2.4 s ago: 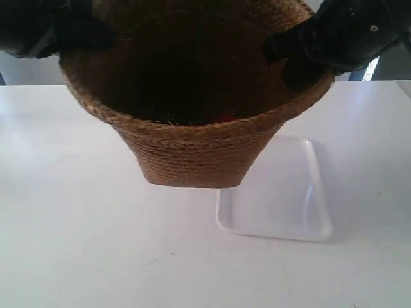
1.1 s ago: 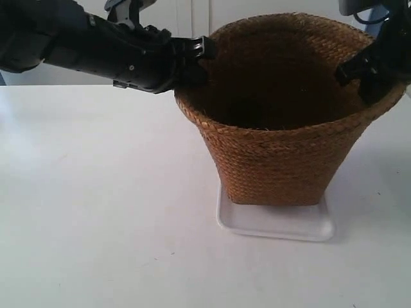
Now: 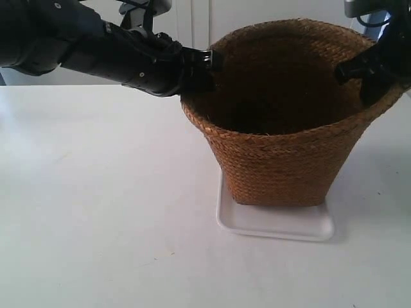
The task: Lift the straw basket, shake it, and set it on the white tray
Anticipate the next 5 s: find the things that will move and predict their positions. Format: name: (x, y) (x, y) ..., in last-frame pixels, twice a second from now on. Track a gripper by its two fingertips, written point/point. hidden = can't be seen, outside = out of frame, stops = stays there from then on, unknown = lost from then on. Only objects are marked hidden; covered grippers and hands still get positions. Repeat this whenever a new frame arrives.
straw basket: (291, 106) (290, 109) (288, 113) (290, 115) (289, 116) stops
left gripper: (214, 83)/(208, 89) (214, 85)/(208, 90) (213, 89)/(207, 94) (214, 90)/(208, 96) (215, 92)/(209, 97) (220, 93)/(213, 98) (224, 79)/(218, 85) (222, 64)/(218, 69) outside outside outside
right gripper: (365, 103)/(374, 107) (364, 106)/(373, 109) (363, 110)/(372, 113) (363, 111)/(372, 114) (361, 110)/(372, 113) (359, 108)/(374, 109) (361, 89)/(379, 85) (370, 62)/(380, 56) outside outside outside

